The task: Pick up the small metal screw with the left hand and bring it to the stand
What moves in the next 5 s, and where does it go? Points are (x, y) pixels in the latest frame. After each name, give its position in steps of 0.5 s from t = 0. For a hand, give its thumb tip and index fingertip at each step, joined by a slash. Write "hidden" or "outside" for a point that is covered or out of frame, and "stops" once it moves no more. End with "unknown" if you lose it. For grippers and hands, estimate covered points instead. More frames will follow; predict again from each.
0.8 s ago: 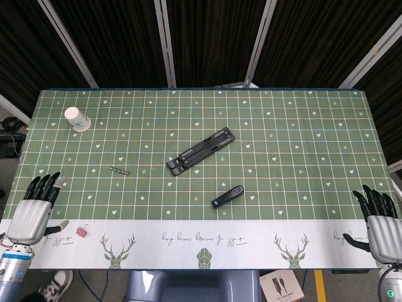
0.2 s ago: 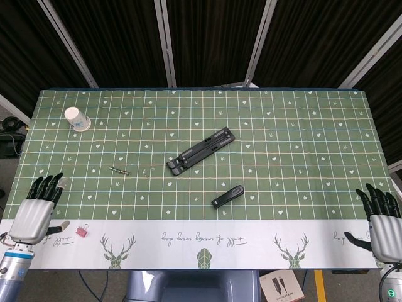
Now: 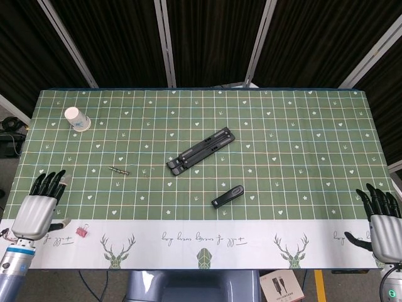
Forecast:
small metal screw: (119, 171) (119, 171) (119, 171) (119, 171) (119, 171) (119, 171) (120, 171) (125, 163) hidden (139, 159) (139, 161)
left hand: (70, 219)/(70, 176) (82, 189)/(85, 169) (96, 181)/(100, 162) (103, 175)/(109, 157) (105, 173)/(110, 156) (109, 173)/(113, 158) (113, 172)/(116, 162) (120, 164)/(122, 157) (131, 159)/(136, 156) (136, 158)/(142, 159) (136, 159)/(142, 161)
right hand: (345, 232)/(356, 189) (345, 233)/(359, 190) (348, 233)/(363, 190) (349, 233)/(364, 190) stops

